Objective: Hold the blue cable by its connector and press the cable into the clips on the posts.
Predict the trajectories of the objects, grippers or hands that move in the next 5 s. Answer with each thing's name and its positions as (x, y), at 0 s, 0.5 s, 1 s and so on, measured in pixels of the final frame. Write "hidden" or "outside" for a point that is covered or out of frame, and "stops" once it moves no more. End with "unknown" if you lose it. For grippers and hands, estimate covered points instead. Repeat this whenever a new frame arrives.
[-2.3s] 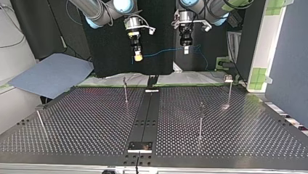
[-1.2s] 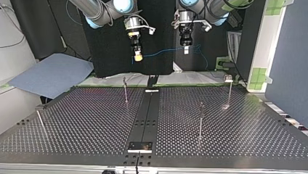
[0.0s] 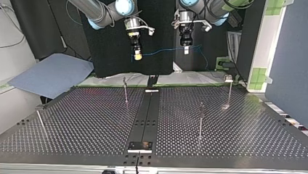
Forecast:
blue cable: (181, 49) (181, 46) (180, 44) (180, 42) (180, 47) (181, 53) (187, 70) (192, 82) (197, 87) stops
robot's left gripper: (186, 53) (186, 51) (187, 47) (186, 45) (189, 48) (190, 60) (203, 80) (220, 90) (224, 96) (230, 97) (220, 95)
robot's right gripper: (138, 56) (138, 56) (138, 56) (136, 58) (139, 65) (138, 75) (143, 78) (147, 84) (148, 87) (151, 91) (156, 98)

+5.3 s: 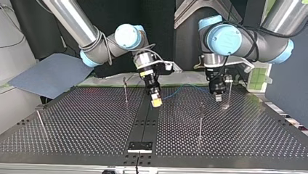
blue cable: (198, 88) (197, 92) (196, 96) (198, 102) (198, 106) (197, 102) (197, 101) (196, 100) (197, 100) (197, 101) (198, 102)
robot's left gripper: (219, 100) (216, 104) (218, 109) (222, 114) (222, 117) (215, 109) (209, 105) (212, 109) (215, 107) (218, 110) (225, 112)
robot's right gripper: (158, 101) (158, 109) (157, 111) stops

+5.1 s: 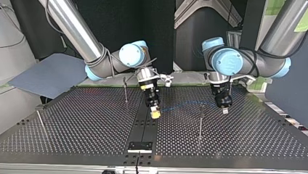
blue cable: (198, 102) (197, 102) (196, 103) (195, 108) (195, 110) (195, 110) (195, 109) stops
robot's left gripper: (226, 113) (220, 113) (220, 121) (222, 122) (222, 122) (225, 120) (224, 118) (223, 112) (216, 106) (216, 104) (210, 103)
robot's right gripper: (156, 112) (154, 113) (151, 115) (145, 122) (143, 123) (144, 122) (145, 121) stops

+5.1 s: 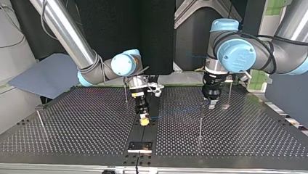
robot's left gripper: (210, 103) (209, 103) (208, 103) (204, 103) (194, 103) (192, 102) (191, 102) (187, 107) (186, 115) (187, 117) (188, 119)

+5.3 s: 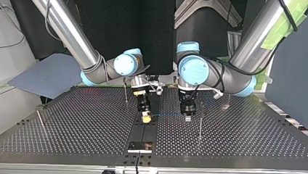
blue cable: (197, 108) (196, 107) (195, 107) (194, 106) (192, 104) (191, 103) (190, 100) (189, 98) (189, 97) (186, 94) (184, 91)
robot's left gripper: (188, 120) (188, 122) (177, 113) (174, 109) (169, 98) (162, 92) (155, 83) (152, 78) (150, 77) stops
robot's right gripper: (147, 117) (146, 116) (142, 110) (134, 101) (131, 92) (129, 83) (126, 78) (124, 74) (121, 71) (114, 72) (108, 76)

